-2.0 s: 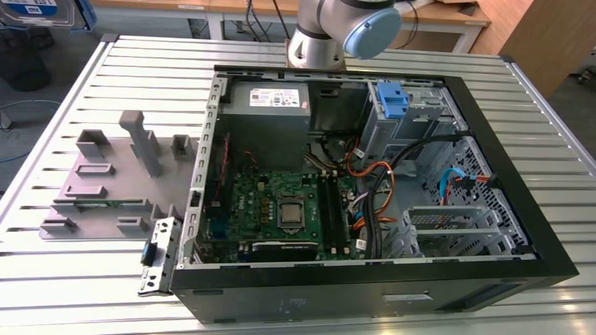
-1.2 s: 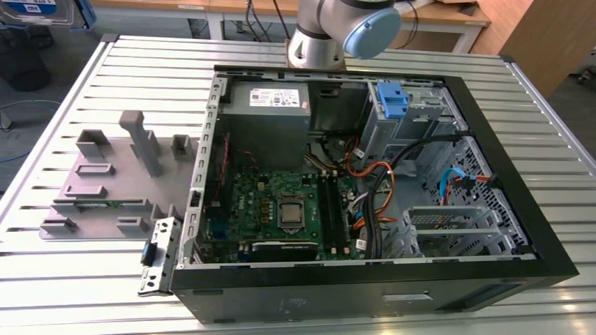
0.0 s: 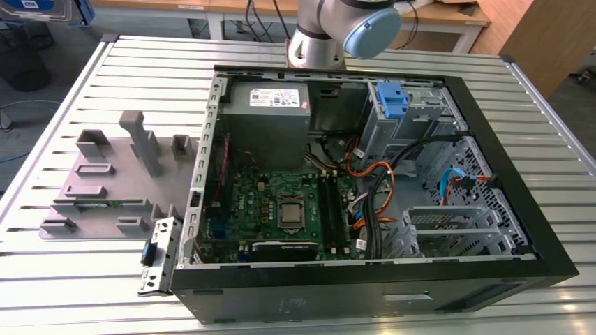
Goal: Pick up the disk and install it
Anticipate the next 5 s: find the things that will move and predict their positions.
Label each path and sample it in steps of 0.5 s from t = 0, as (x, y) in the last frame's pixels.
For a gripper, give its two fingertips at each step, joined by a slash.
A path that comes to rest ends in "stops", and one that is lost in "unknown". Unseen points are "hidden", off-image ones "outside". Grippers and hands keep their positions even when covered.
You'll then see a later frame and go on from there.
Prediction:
hard disk in blue caddy: (34, 2) (34, 1) (33, 0) (33, 0) (34, 0) (49, 0) (66, 0) (85, 0) (104, 0) (123, 0) (142, 0)

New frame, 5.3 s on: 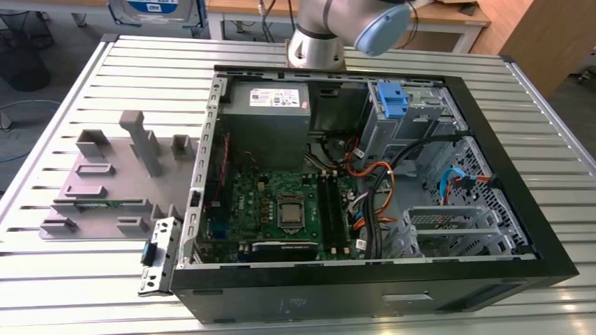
hard disk in blue caddy: (154, 0) (173, 1) (192, 1) (211, 1) (230, 2) (250, 3) (268, 4) (290, 4) (309, 5) (322, 5) (334, 5)

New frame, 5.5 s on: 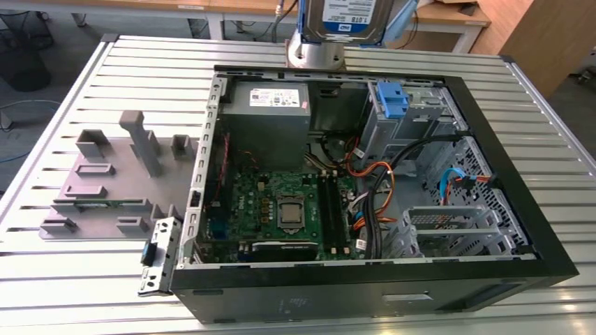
hard disk in blue caddy: (347, 6) (348, 6) (352, 11) (356, 16) (359, 21) (363, 29) (366, 37) (367, 46) (369, 55) (371, 64) (372, 73)
gripper: outside outside outside outside outside outside outside outside/(380, 0) outside/(381, 14) (375, 12)/(381, 28) (375, 25)/(381, 42)

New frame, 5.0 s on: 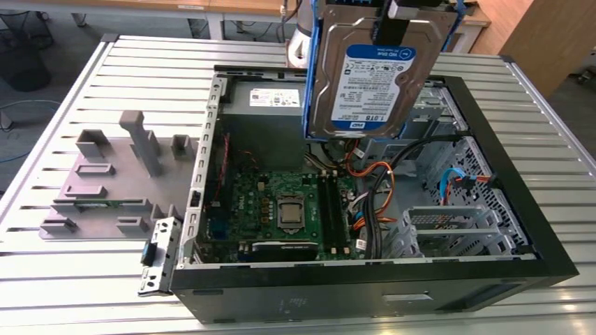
hard disk in blue caddy: (372, 73) (374, 86) (376, 97) (378, 116) (379, 127) (380, 132) (384, 136) (393, 139) (405, 141) (420, 143) (434, 145)
gripper: (375, 25)/(381, 42) (377, 38)/(382, 56) (378, 52)/(384, 70) (380, 69)/(386, 89) (381, 80)/(387, 101) (381, 87)/(387, 109) (385, 89)/(391, 111) (394, 92)/(401, 114) (407, 94)/(415, 116) (423, 96)/(432, 118) (439, 98)/(449, 120)

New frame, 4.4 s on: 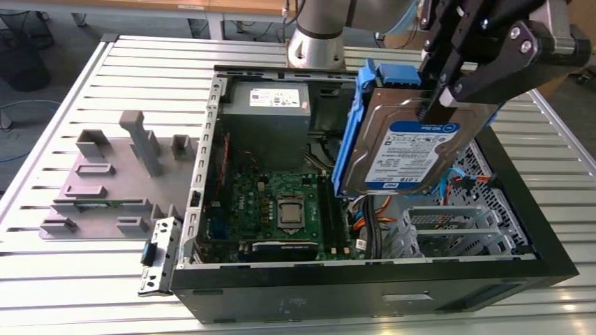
hard disk in blue caddy: (417, 142) (431, 144) (437, 146) (439, 148) (443, 153) (450, 156) (464, 157) (470, 159) stops
gripper: (420, 96)/(428, 118) (437, 98)/(446, 120) (440, 98)/(450, 120) (442, 101)/(452, 123) (445, 107)/(455, 130) (454, 109)/(465, 132) (468, 110)/(479, 134) (478, 112)/(491, 135) stops

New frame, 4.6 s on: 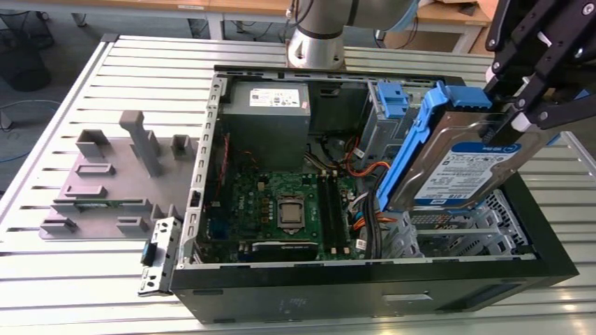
hard disk in blue caddy: (474, 161) (474, 161) (482, 162) (491, 163) (500, 164) (506, 164) (511, 164) (517, 165) stops
gripper: (480, 114)/(492, 137) (480, 114)/(493, 137) (487, 115)/(500, 138) (499, 116)/(512, 139) (509, 117)/(524, 140) (519, 117)/(534, 141) (527, 117)/(542, 141) (529, 117)/(544, 141) (530, 118)/(545, 141) (529, 120)/(544, 143) (527, 123)/(542, 146)

